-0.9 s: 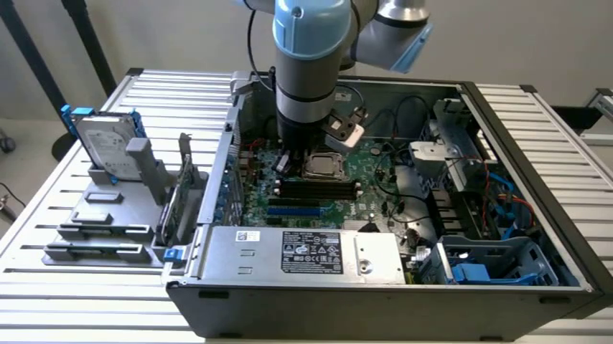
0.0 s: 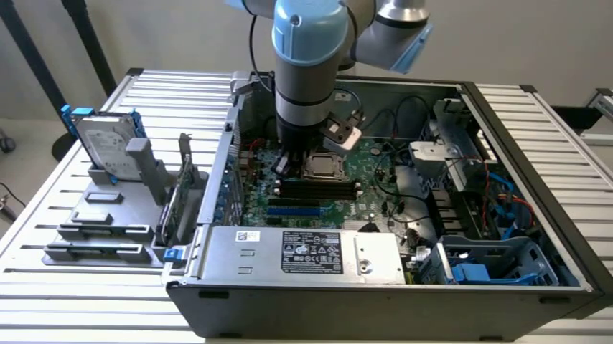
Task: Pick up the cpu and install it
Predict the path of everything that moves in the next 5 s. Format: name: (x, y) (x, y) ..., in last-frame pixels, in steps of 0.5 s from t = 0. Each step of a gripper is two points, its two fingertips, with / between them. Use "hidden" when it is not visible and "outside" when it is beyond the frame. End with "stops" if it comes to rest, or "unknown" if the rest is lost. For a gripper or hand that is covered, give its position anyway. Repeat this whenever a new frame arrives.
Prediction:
gripper: (298, 176)/(298, 176) (298, 177)/(298, 177) (297, 178)/(298, 178) (297, 179)/(298, 178) (297, 179)/(297, 179) (297, 179)/(297, 179) (297, 174)/(297, 173) (296, 163)/(296, 163) (295, 157)/(295, 157) stops

